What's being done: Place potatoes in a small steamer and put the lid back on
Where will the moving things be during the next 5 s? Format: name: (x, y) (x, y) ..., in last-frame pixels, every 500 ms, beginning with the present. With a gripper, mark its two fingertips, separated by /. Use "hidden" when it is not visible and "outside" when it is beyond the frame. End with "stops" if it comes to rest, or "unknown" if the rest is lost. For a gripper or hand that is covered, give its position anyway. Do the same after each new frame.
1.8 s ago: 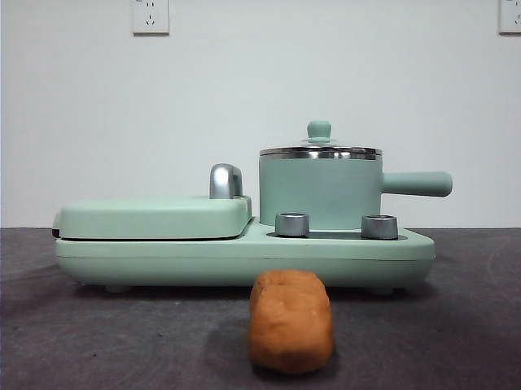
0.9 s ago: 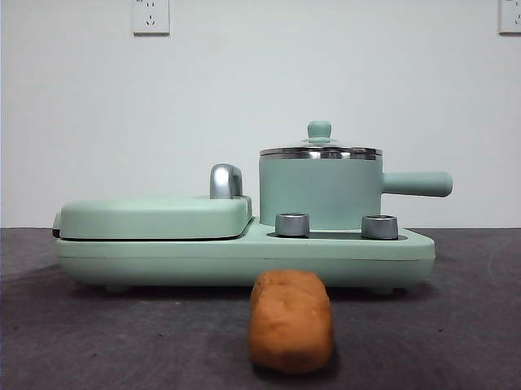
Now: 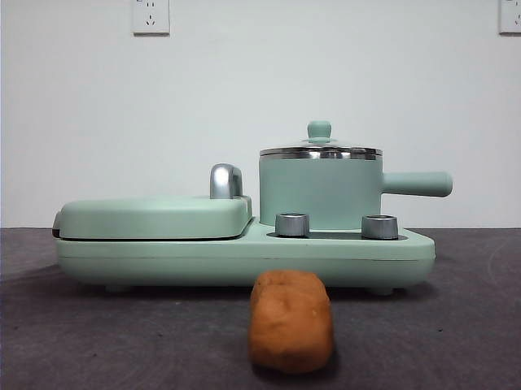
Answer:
glass lid with green knob: (320, 144) (320, 144) (320, 144) (320, 144) (320, 144) (320, 144) (320, 144) (319, 129) (286, 95) (214, 51) (173, 35)
left gripper: outside outside outside (222, 79)/(284, 26) (273, 115)/(333, 86) (293, 124)/(343, 111) (307, 134)/(337, 130) (309, 120)/(331, 118) (275, 80)/(299, 78) (202, 30)/(228, 29) (163, 13)/(188, 12)
right gripper: outside outside outside outside outside outside outside outside outside (397, 35)/(482, 109) (261, 187)/(366, 220)

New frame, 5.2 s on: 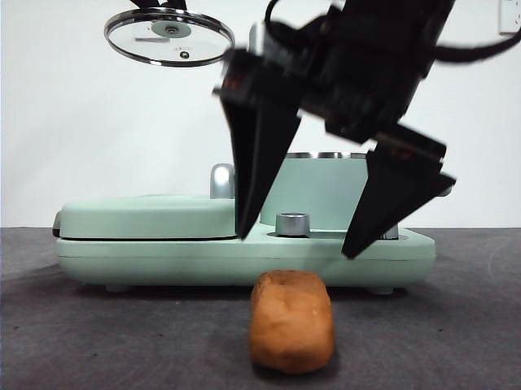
orange-brown potato: (291, 322) (291, 322) (299, 315) (289, 167) (310, 91) (320, 165) hidden hidden hidden hidden hidden
glass lid with green knob: (169, 37) (169, 37) (166, 38) (155, 41) (152, 41) (152, 41) (155, 40) (177, 45) (247, 64) (299, 92) (313, 129)
left gripper: (159, 15)/(185, 13) (159, 15)/(185, 13) (156, 16)/(182, 15) (145, 19)/(171, 17) (142, 19)/(168, 18) (142, 19)/(168, 18) (145, 19)/(171, 17) (166, 23)/(193, 20) (234, 44)/(261, 40) (285, 79)/(311, 75) (301, 122)/(325, 119)
right gripper: (242, 238)/(348, 257) (248, 301)/(334, 304) (260, 298)/(325, 287) (261, 155)/(316, 153) (292, 80)/(332, 87) (300, 156)/(337, 159) (301, 144)/(347, 151) (335, 60)/(392, 78) (383, 0)/(438, 13) outside outside

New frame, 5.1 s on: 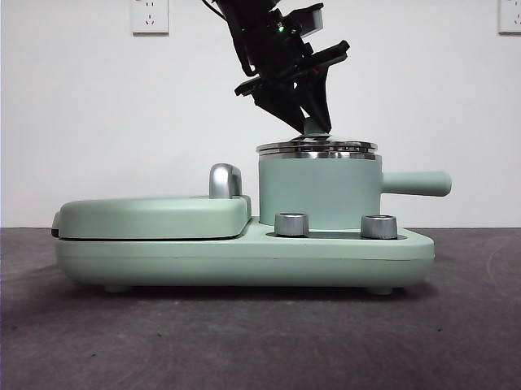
left gripper: (306, 134)/(329, 132) (309, 136)/(332, 134) (312, 135)/(335, 134) (306, 138)/(339, 135) (271, 105)/(321, 89) outside outside outside outside outside outside

